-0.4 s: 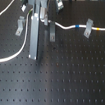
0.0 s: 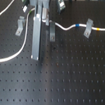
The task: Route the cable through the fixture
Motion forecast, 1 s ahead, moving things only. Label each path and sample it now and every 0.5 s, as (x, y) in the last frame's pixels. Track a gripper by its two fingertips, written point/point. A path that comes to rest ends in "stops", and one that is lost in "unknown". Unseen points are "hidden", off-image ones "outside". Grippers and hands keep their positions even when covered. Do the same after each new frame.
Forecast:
white cable with colored bands: (47, 21) (45, 19) (44, 19)
robot gripper: (42, 21)/(47, 23) (41, 18)/(46, 21) (40, 18)/(45, 21)

